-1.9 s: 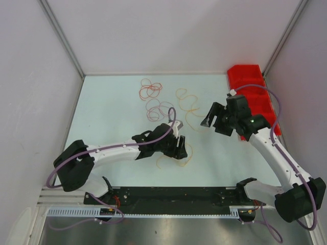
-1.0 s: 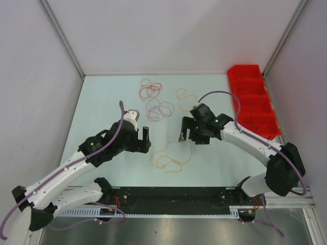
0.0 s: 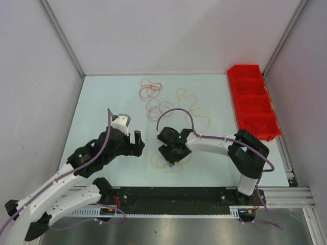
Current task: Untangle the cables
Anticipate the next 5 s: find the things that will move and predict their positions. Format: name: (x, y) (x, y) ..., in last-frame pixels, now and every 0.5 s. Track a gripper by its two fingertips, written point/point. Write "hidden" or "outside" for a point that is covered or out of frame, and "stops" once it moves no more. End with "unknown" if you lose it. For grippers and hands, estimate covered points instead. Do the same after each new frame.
thin yellow cable: (173, 158) (173, 158) (174, 152) (196, 105) (218, 74) (239, 66) (246, 71) (250, 77) (249, 80) (248, 84) (247, 88)
robot's right gripper: (171, 165)/(181, 158) (176, 163)/(177, 162) (180, 151)/(180, 151) (198, 93)/(198, 93) (226, 70)/(226, 70) (241, 65)/(241, 65) (247, 69)/(247, 69) (251, 74)/(251, 74) (249, 83)/(249, 83) (246, 89)/(246, 89) (249, 84)/(247, 90)

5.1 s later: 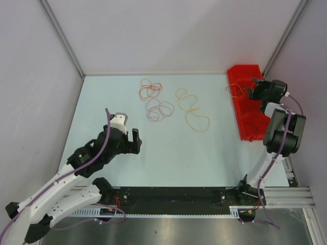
thin pink cable: (158, 110) (158, 110) (158, 110) (158, 110) (158, 110) (158, 111) (157, 111) (156, 111) (159, 124) (162, 125) (165, 135)
robot's left gripper: (122, 138)/(140, 141) (122, 138)/(140, 141) (133, 132)/(151, 135) (148, 110)/(165, 109) (148, 105)/(163, 104) (148, 110)/(161, 109) (156, 111)/(156, 111) (161, 98)/(161, 98) (168, 105)/(168, 105) (163, 102)/(165, 102) (136, 109)/(150, 106)
robot's right gripper: (252, 78)/(248, 87) (258, 62)/(256, 74) (220, 94)/(227, 103) (212, 117)/(221, 124) (210, 121)/(219, 127) (209, 123)/(219, 129) (208, 124)/(218, 129) (203, 120)/(212, 125) (183, 120)/(190, 122) (182, 123)/(191, 123) (178, 128)/(190, 128)

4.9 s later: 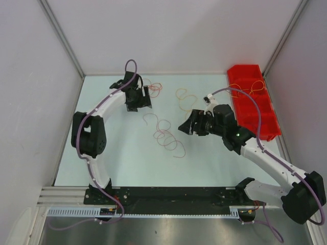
thin pink cable: (165, 135) (165, 135) (165, 135) (165, 135) (165, 134) (166, 128) (177, 110) (199, 92) (229, 83) (253, 85) (265, 100)
robot's left gripper: (138, 110)/(151, 107) (121, 131)/(137, 129) (119, 136)/(135, 134) (122, 136)/(138, 136) stops
robot's right gripper: (179, 128)/(190, 128) (168, 138)/(182, 141) (167, 136)/(178, 147) (164, 133)/(171, 145) (168, 137)/(168, 137) (168, 120)/(168, 120) (186, 85)/(186, 85) (218, 38)/(218, 38) outside outside (326, 17)/(326, 17)

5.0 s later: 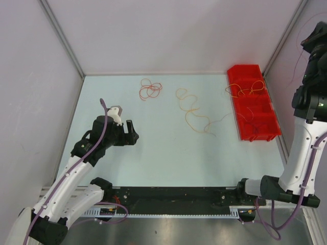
thin pink cable: (266, 101) (257, 120) (249, 124) (248, 125) (247, 127) (245, 128) (244, 129) (244, 128) (239, 138) stops
robot's right gripper: (323, 22)/(323, 22) (295, 73)/(295, 73) (277, 90)/(277, 90) (275, 100)/(275, 100) (278, 100)/(278, 100) (263, 125)/(263, 125) (266, 113)/(266, 113) (272, 110)/(272, 110) (264, 109)/(266, 126) (239, 105)/(252, 119) (232, 123)/(243, 137)

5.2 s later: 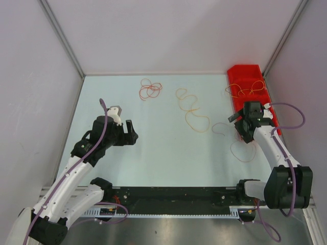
thin pink cable: (238, 139) (238, 139) (238, 139) (238, 139) (237, 139) (236, 138) (236, 138) (234, 133) (236, 124) (248, 120) (254, 117)
robot's right gripper: (231, 122)/(242, 136) (232, 121)/(242, 135) (234, 126)/(244, 141) (234, 124)/(242, 139) (232, 121)/(239, 136) (233, 118)/(238, 134) (233, 120)/(237, 133) (235, 125)/(235, 125) (239, 113)/(239, 113) (259, 109)/(259, 109) (265, 106)/(265, 106)

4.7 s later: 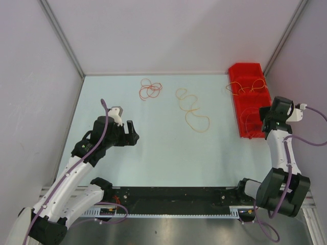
thin pink cable: (252, 120) (254, 116) (256, 117) (256, 123) (255, 126) (257, 124) (258, 123) (258, 123) (258, 123) (258, 123) hidden
robot's left gripper: (123, 136)/(138, 136) (122, 136)/(137, 136) (121, 137)/(137, 136) (121, 137)/(137, 136) (121, 137)/(137, 136) (121, 136)/(137, 136) (121, 136)/(137, 136) (121, 136)/(137, 136) (126, 138)/(141, 138) (160, 114)/(174, 115) (182, 102)/(195, 103)
robot's right gripper: (262, 109)/(262, 109) (264, 103)/(264, 103) (268, 105)/(268, 105) (267, 115)/(267, 115) (258, 119)/(258, 119) (263, 106)/(266, 118) (269, 108)/(272, 123) (251, 103)/(256, 115) (222, 108)/(234, 116) (220, 114)/(233, 122) (227, 121)/(240, 129)

